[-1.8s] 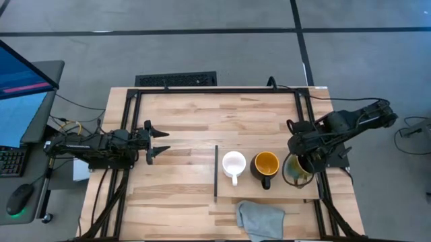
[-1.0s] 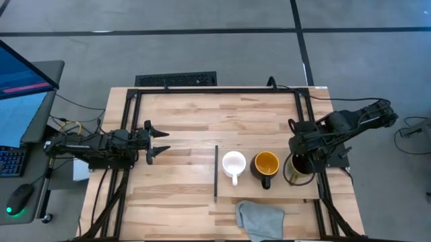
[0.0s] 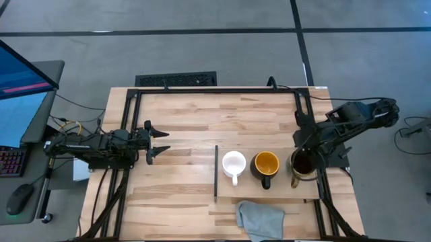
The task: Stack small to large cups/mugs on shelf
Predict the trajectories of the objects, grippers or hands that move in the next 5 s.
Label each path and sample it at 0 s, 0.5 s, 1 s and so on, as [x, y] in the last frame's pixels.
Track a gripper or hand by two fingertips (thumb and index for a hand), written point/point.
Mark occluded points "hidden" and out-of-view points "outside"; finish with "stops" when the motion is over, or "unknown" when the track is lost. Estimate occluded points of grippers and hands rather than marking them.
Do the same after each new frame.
robot's right gripper: [297, 153]/[296, 147] [297, 146]/[296, 140] [305, 141]/[304, 138] [309, 143]/[309, 143] [311, 146]/[311, 146] [309, 149]/[309, 149] [309, 149]/[309, 149] [304, 139]/[304, 139] [295, 136]/[295, 136] [297, 164]/[297, 164] [297, 182]/[297, 182]

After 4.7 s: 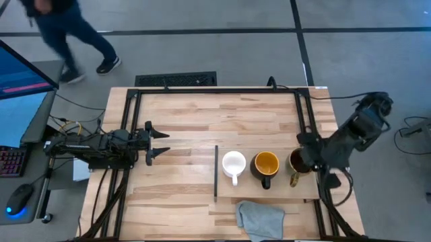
robot's right gripper: [299, 172]/[299, 172] [294, 183]/[294, 183] [292, 180]/[292, 180] [295, 180]/[295, 180] [298, 180]/[298, 180] [296, 182]/[296, 182] [294, 150]/[294, 150] [308, 120]/[308, 120] [308, 120]/[308, 120] [301, 123]/[301, 123] [300, 124]/[300, 124]

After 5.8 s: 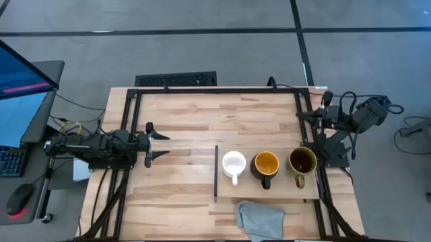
robot's left gripper: [171, 139]/[170, 151] [171, 139]/[170, 151] [171, 140]/[170, 152] [171, 139]/[170, 152] [171, 140]/[170, 152] [171, 140]/[170, 152] [171, 142]/[169, 155] [171, 142]/[169, 155] [169, 149]/[165, 162] stops
robot's right gripper: [296, 115]/[296, 115] [293, 111]/[293, 111] [283, 107]/[283, 107] [284, 103]/[285, 103] [289, 106]/[289, 106] [287, 107]/[287, 107] [283, 108]/[283, 108] [280, 110]/[280, 110] stops

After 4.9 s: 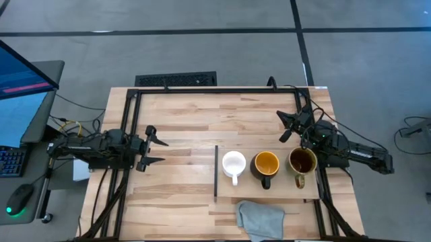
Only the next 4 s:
human hand: outside outside outside outside outside outside [1, 227]/[8, 212] [4, 208]/[13, 196] [5, 204]/[14, 193]

